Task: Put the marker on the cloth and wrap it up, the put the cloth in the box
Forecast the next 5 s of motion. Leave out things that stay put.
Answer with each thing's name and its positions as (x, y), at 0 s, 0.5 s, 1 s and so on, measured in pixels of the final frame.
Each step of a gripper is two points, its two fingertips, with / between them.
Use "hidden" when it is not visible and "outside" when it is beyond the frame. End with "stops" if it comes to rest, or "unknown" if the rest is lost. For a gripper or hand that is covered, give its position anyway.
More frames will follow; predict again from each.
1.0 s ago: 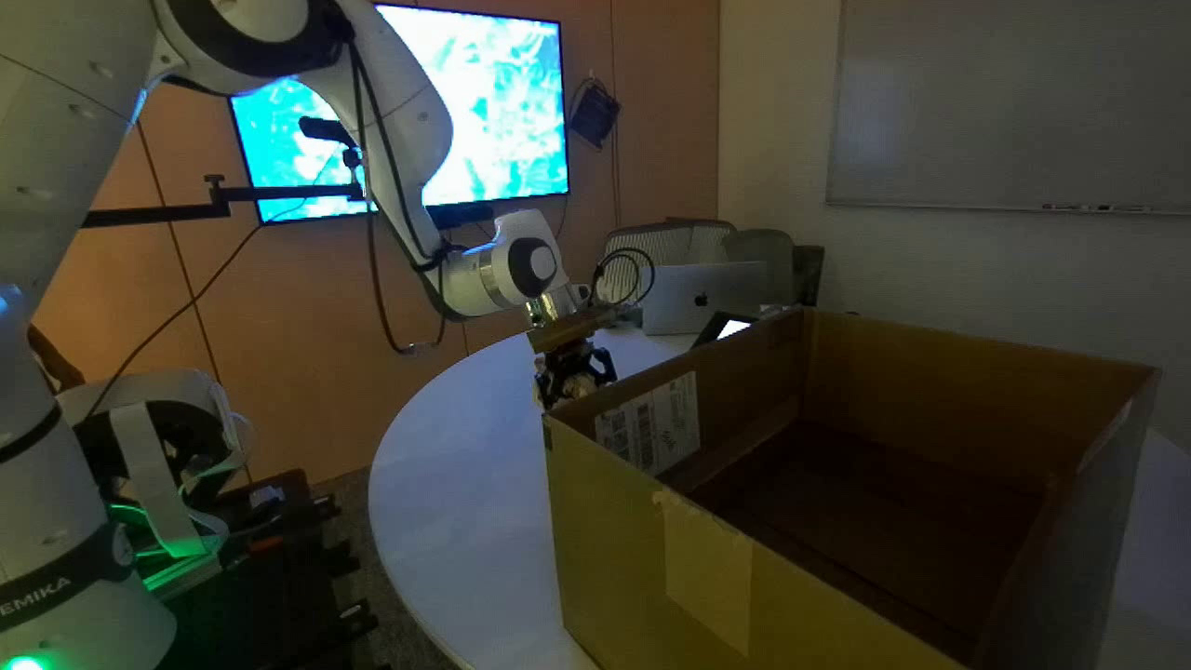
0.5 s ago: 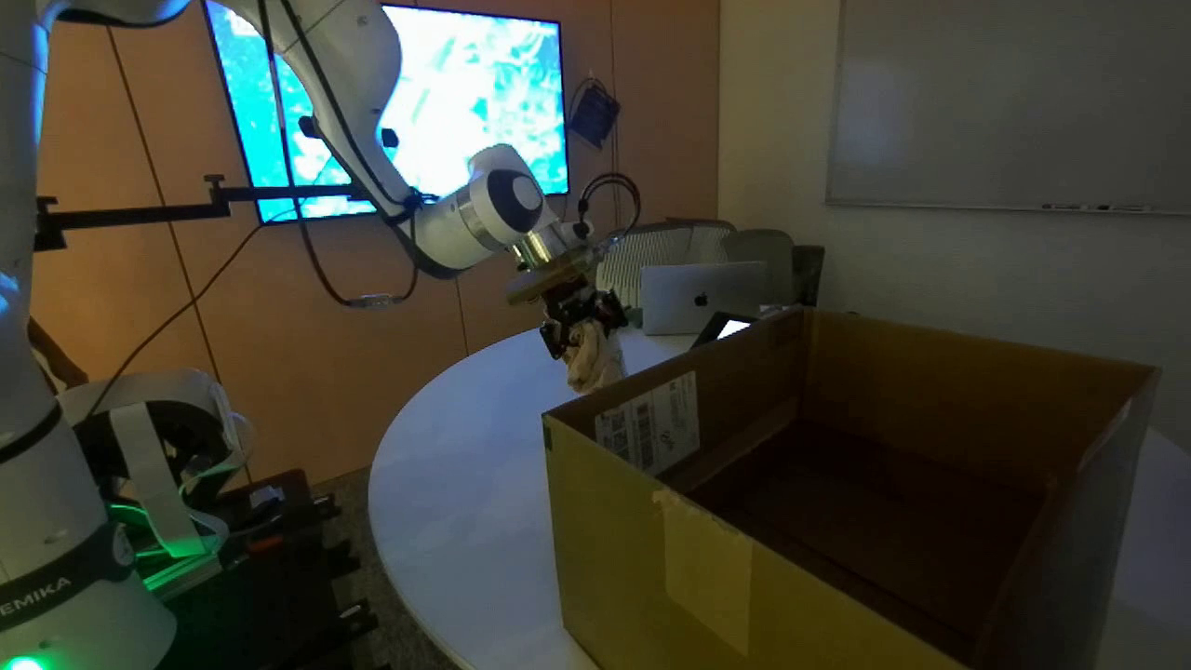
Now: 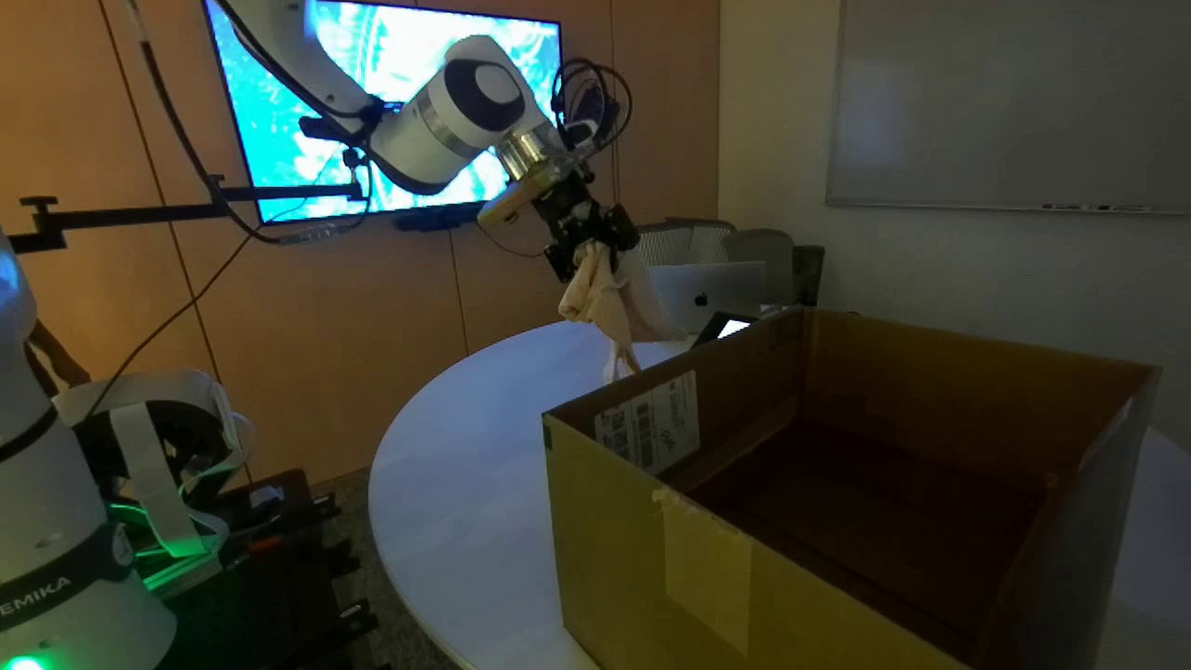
beige cloth: (616, 322) (657, 305) (702, 300) (775, 371) (795, 412) (792, 456) (805, 524) (810, 543) stops
gripper: (622, 285)/(615, 288) (652, 238)/(645, 241) (712, 273)/(707, 274) (787, 351)/(784, 348) (818, 400)/(818, 395) (797, 437)/(798, 431) (818, 421)/(824, 398) (814, 330)/(812, 312) (729, 223)/(719, 222) (584, 165)/(574, 175) (472, 110)/(464, 127)

